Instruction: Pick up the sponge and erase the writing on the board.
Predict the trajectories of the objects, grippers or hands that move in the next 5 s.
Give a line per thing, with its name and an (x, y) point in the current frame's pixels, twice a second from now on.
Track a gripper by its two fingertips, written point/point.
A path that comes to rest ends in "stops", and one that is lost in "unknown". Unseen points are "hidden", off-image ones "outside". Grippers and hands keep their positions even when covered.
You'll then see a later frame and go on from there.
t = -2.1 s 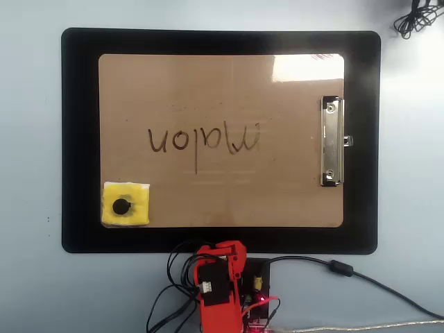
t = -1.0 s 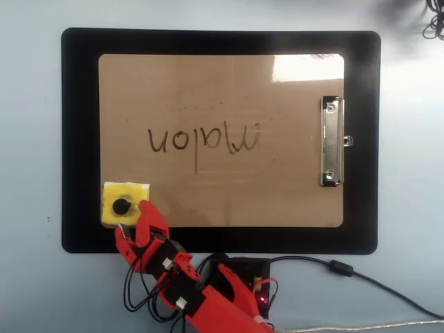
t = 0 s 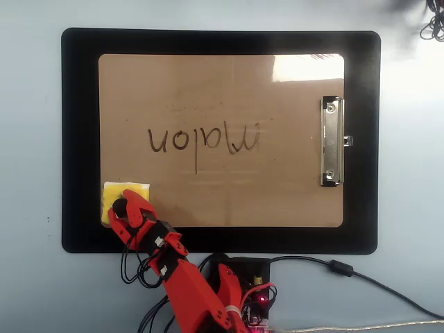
yellow sponge with black knob: (126, 204) (175, 189) (248, 169) (255, 151) (253, 123) (246, 131) (235, 163) (231, 158) (227, 156) (222, 156) (216, 154)
red robot gripper: (111, 210)/(126, 191) (161, 190)/(178, 180) (237, 161)/(259, 164) (247, 143)/(267, 148) (246, 114)/(265, 118) (239, 121)/(258, 125) (228, 153)/(246, 155) (223, 148)/(241, 149) (217, 146)/(236, 146) (211, 146)/(229, 145) (206, 142)/(223, 141)

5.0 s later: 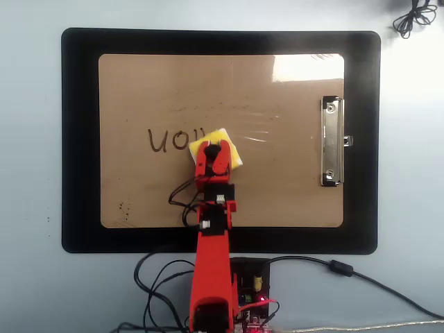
yellow sponge with black knob: (216, 154) (206, 174) (201, 191) (187, 147) (185, 162) (190, 179) (179, 146) (173, 131) (159, 118) (134, 125) (162, 128)
red robot gripper: (206, 142)/(223, 141) (195, 163)/(212, 160) (189, 179)/(206, 176) (174, 134)/(190, 131) (170, 147)/(185, 144) (175, 164)/(189, 160) (167, 132)/(181, 128) (161, 116)/(174, 112) (144, 103)/(157, 99) (118, 113)/(130, 106) (149, 113)/(162, 109)

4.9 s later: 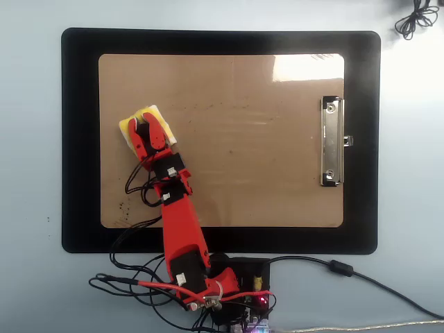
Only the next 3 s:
yellow sponge with black knob: (148, 133) (202, 115) (153, 142) (128, 186) (121, 200) stops
red robot gripper: (132, 119)/(146, 113) (193, 98)/(206, 97) (138, 127)/(152, 123) (108, 174)/(121, 167) (99, 205)/(125, 186) (175, 238)/(193, 228) (207, 245)/(221, 243)

